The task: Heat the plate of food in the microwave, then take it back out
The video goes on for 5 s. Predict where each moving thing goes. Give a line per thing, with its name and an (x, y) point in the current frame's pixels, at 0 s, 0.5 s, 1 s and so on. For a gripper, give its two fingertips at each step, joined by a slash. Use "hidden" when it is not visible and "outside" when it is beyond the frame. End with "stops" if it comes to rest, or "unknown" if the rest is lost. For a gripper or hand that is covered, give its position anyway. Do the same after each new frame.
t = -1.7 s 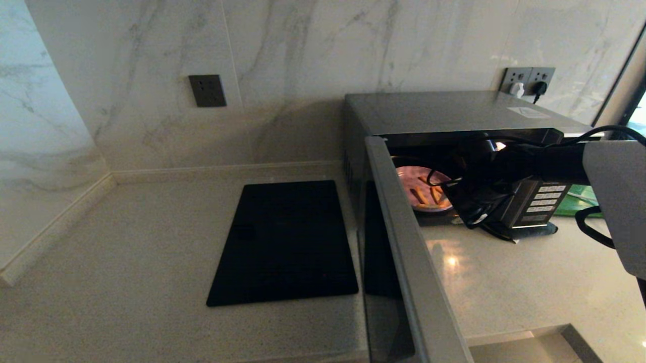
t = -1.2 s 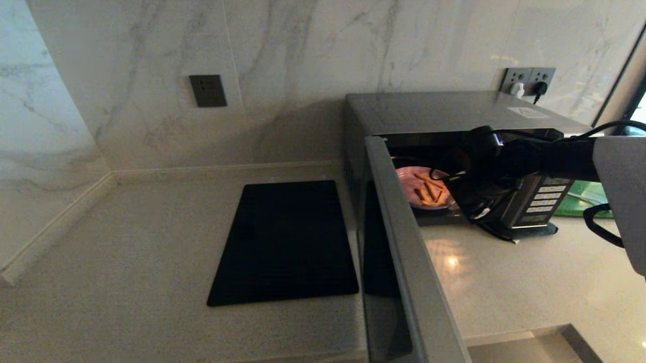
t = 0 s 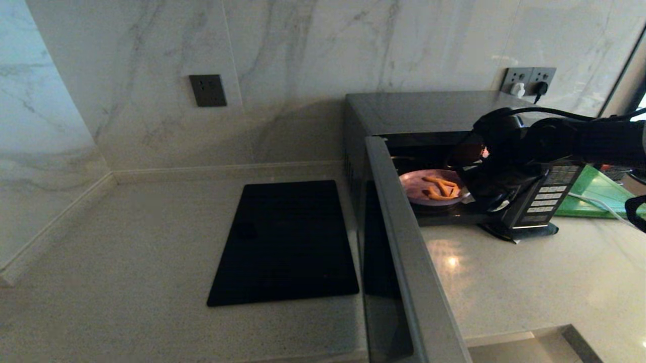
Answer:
purple plate of fries: (435, 188) (451, 183) (497, 210) (592, 238) (640, 266) (645, 264) (645, 259) (643, 260) (641, 262) stops
robot's right gripper: (467, 195)/(469, 197) (490, 192)/(492, 194) (547, 222)/(550, 225) outside outside outside outside outside outside outside outside

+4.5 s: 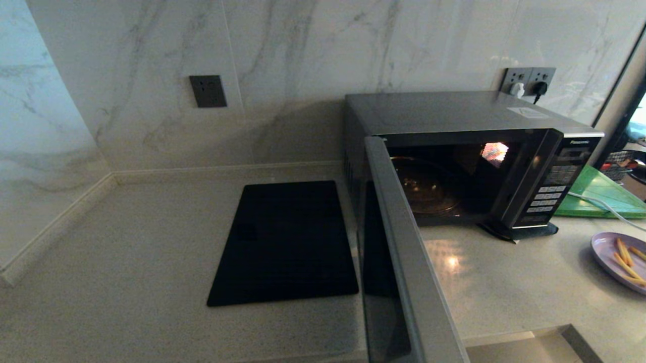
black and silver microwave door: (403, 274) (403, 274) (403, 274) (403, 274) (403, 274) (403, 274) (403, 274) (410, 274) (451, 271) (476, 263) (484, 256)
robot's right gripper: outside outside (644, 160)/(645, 161) (548, 135)/(549, 136) (516, 219)/(517, 219) (413, 221)/(415, 221) (359, 263)/(361, 263) (378, 251)/(380, 251) (416, 210)/(418, 210) (447, 199)/(448, 199) (529, 252)/(531, 252)

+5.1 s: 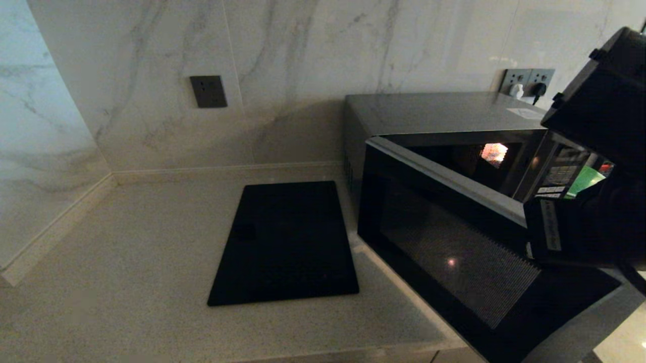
black and silver microwave door: (487, 254) (492, 243) (492, 233) (487, 219) (480, 210) (474, 203) (468, 196) (461, 189) stops
robot's right gripper: (539, 247)/(541, 247) (556, 240)/(558, 240) (566, 227)/(568, 227) (570, 213)/(572, 214) (571, 197)/(573, 197) (558, 176)/(559, 177) (546, 175)/(548, 176) (536, 161)/(537, 162) (527, 157)/(528, 158) (520, 156)/(521, 157) (514, 158)/(515, 158)

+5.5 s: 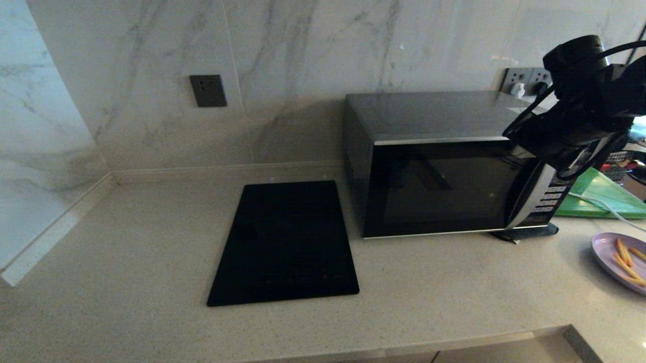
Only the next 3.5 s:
robot's right gripper: (519, 151)/(520, 152) (582, 146)/(583, 146) outside outside outside outside outside outside

